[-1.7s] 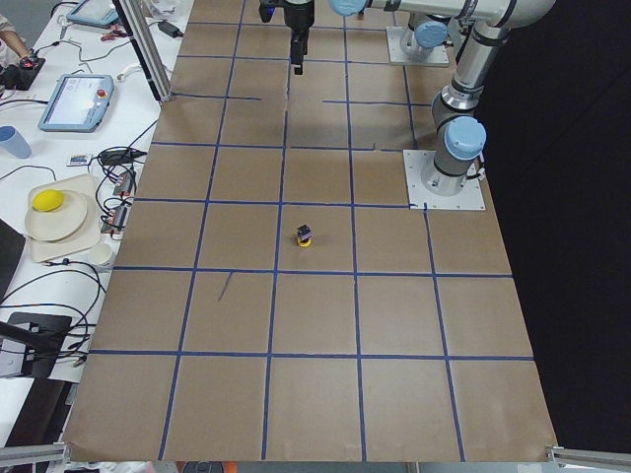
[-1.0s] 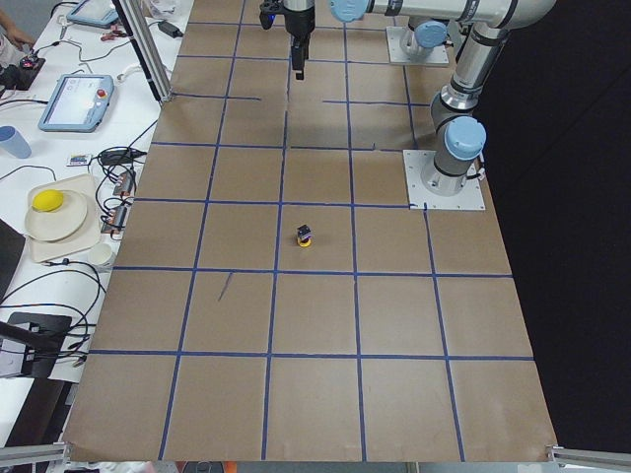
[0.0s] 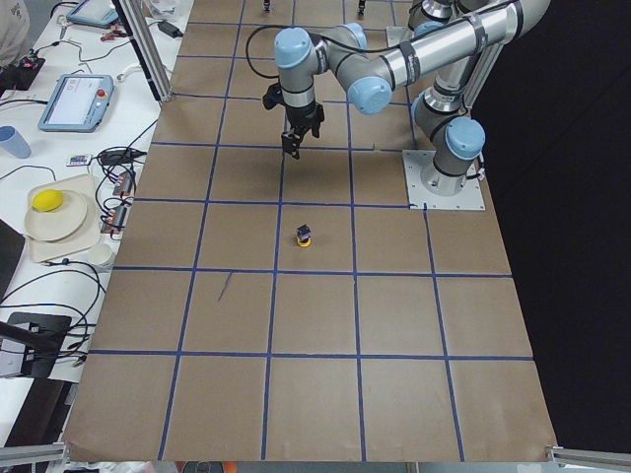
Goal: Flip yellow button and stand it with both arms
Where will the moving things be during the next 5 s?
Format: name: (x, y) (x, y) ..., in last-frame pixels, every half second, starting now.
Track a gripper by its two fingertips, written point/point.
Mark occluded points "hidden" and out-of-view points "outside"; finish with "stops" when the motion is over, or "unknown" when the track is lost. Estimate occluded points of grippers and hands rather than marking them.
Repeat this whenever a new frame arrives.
yellow push button with black body: (304, 236) (304, 236) (304, 236) (304, 236) (304, 236) (304, 236) (304, 236) (304, 230) (309, 177) (315, 125) hidden
robot's left gripper: (298, 158)/(316, 138) (289, 196)/(313, 183) (290, 219)/(316, 207) (287, 235)/(313, 224) (291, 237)/(317, 226) (292, 239)/(315, 227) (293, 239)/(313, 229) (297, 238)/(308, 233) (300, 212)/(310, 205) (310, 133)/(317, 123) (317, 74)/(322, 62)
robot's right gripper: outside (318, 0)/outside (305, 5)/outside (303, 6)/outside (305, 8)/outside outside stops

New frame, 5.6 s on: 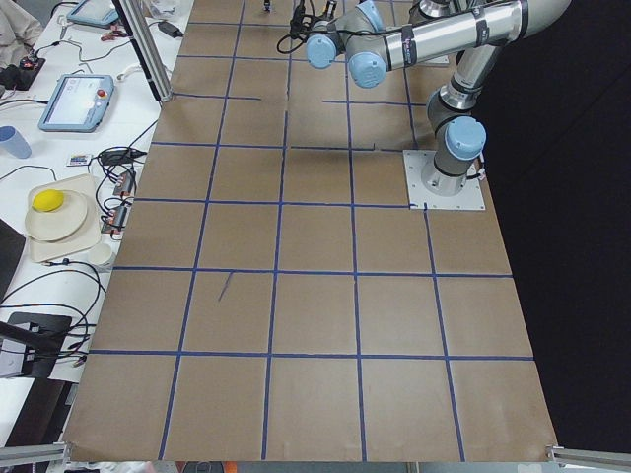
robot's left gripper: (324, 25)/(328, 12) (326, 8)/outside (326, 7)/outside (324, 5)/outside (323, 3)/outside (324, 3)/outside (324, 2)/outside (323, 7)/outside (323, 18)/outside (320, 30)/outside (314, 39)/(314, 7)

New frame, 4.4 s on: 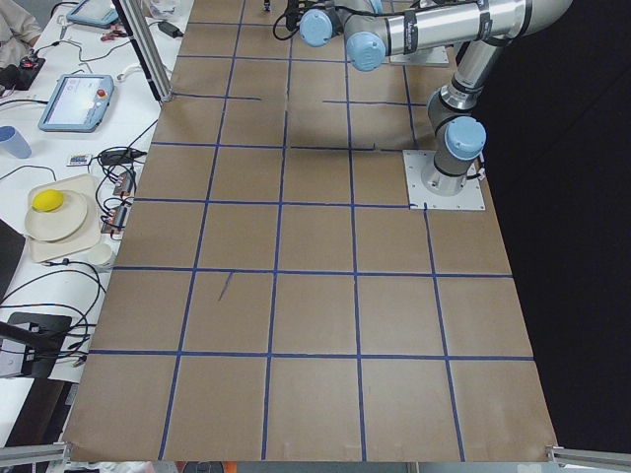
robot's left gripper: (322, 28)/outside (315, 38)/(316, 6) (307, 41)/(307, 11) (307, 43)/(308, 18) (306, 50)/(308, 29) (308, 53)/(309, 35) (314, 58)/(314, 40) (314, 55)/(313, 38) (311, 70)/(310, 52) (305, 83)/(306, 64) (299, 88)/(301, 68)
robot's right gripper: outside outside outside outside outside outside (312, 1)/outside (313, 4)/(306, 0) (317, 3)/outside outside outside

